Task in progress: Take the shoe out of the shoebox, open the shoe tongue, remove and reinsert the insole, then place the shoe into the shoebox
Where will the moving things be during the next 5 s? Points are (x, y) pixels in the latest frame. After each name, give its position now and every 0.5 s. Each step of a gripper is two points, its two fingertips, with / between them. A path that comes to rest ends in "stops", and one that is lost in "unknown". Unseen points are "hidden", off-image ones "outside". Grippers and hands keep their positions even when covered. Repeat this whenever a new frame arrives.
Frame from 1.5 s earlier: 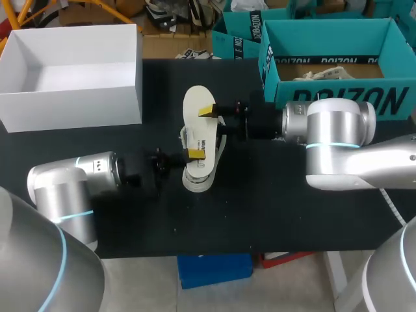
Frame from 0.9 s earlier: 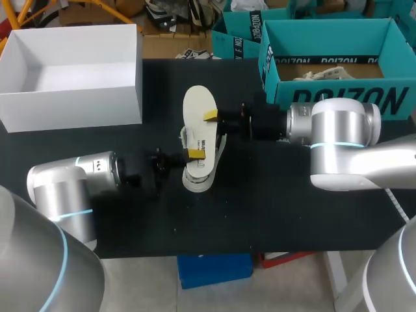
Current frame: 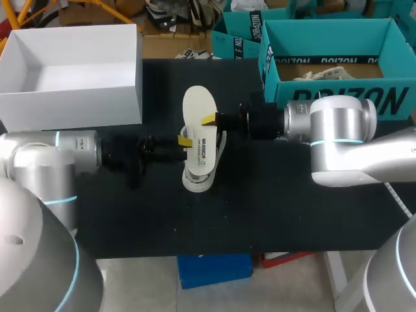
robot's left gripper: (192, 146)/(189, 155) (190, 132)/(175, 142) (204, 135)/(180, 134) (216, 127)/(186, 128) (225, 130)/(189, 131) (222, 137)/(186, 135) (228, 136)/(192, 135) (223, 132)/(187, 131) (223, 107)/(188, 108) (214, 84)/(181, 87) (213, 77)/(181, 81)

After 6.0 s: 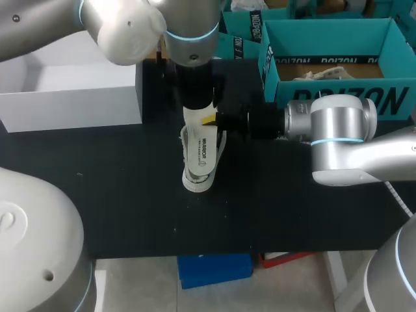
robot's left gripper: (213, 106)/(179, 110) (214, 127)/(178, 129) (217, 144)/(181, 145) (221, 134)/(186, 138) (196, 133)/(165, 140) (187, 129)/(163, 140) (178, 126)/(160, 144) (171, 118)/(165, 141) (182, 122)/(182, 138) (195, 119)/(194, 128) (198, 124)/(198, 128)

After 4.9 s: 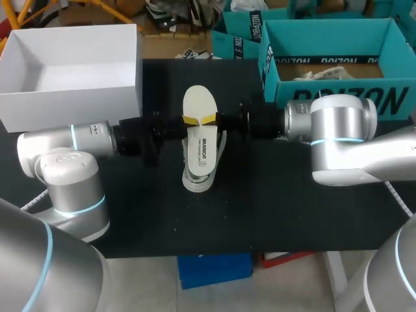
white insole: (200, 130) (201, 133) (191, 144) (170, 164) (157, 182) (157, 189) (166, 183) (178, 175) (186, 171) (191, 166) (195, 162)
robot's left gripper: (197, 123)/(197, 128) (200, 125)/(200, 126) (191, 136)/(191, 137) (168, 161)/(168, 162) (158, 174)/(157, 175) (160, 187)/(159, 188) (169, 176)/(168, 177) (181, 169)/(179, 170) (188, 167)/(187, 168) (194, 160)/(193, 161) (200, 154)/(199, 155)
robot's right gripper: (201, 122)/(201, 123) (202, 121)/(203, 124) (206, 108)/(214, 127) (221, 109)/(233, 131) (239, 119)/(256, 143) (248, 127)/(268, 151) stops

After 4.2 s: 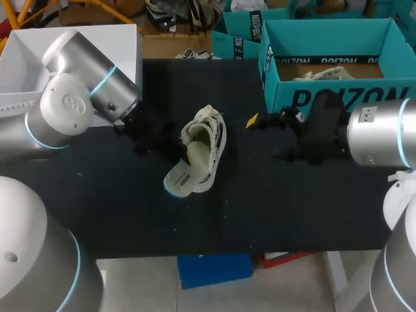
white insole: (189, 169) (193, 165) (196, 160) (198, 157) (199, 157) (199, 157) (199, 157) (199, 156) (200, 154) (200, 153) (202, 150)
robot's left gripper: (191, 165)/(190, 165) (196, 158)/(195, 159) (199, 152)/(198, 153) (201, 148)/(199, 149) (205, 146)/(200, 149) (205, 148)/(195, 155) (195, 160)/(194, 160) (195, 160)/(193, 160) (198, 157)/(197, 157) (198, 155)/(197, 155) (200, 150)/(199, 151)

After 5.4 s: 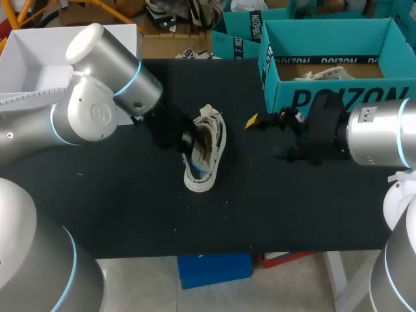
robot's left gripper: (207, 149)/(199, 153) (203, 152)/(191, 160) (200, 160)/(196, 162) (200, 159)/(199, 160) (206, 152)/(191, 160) (191, 157)/(191, 157) (192, 161)/(192, 161) (197, 166)/(197, 166) (200, 163)/(200, 163) (191, 162)/(191, 162) (195, 168)/(195, 168)

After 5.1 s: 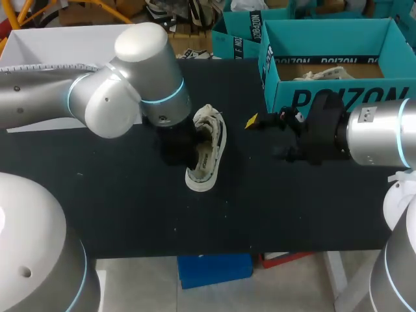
robot's left gripper: (195, 168)/(195, 168) (197, 173)/(197, 173) (200, 169)/(200, 169) (193, 147)/(193, 147) (184, 139)/(176, 141) (183, 125)/(155, 141) (182, 125)/(153, 141) (176, 100)/(155, 125) (156, 92)/(145, 119) (138, 97)/(140, 120) (132, 109)/(130, 133)

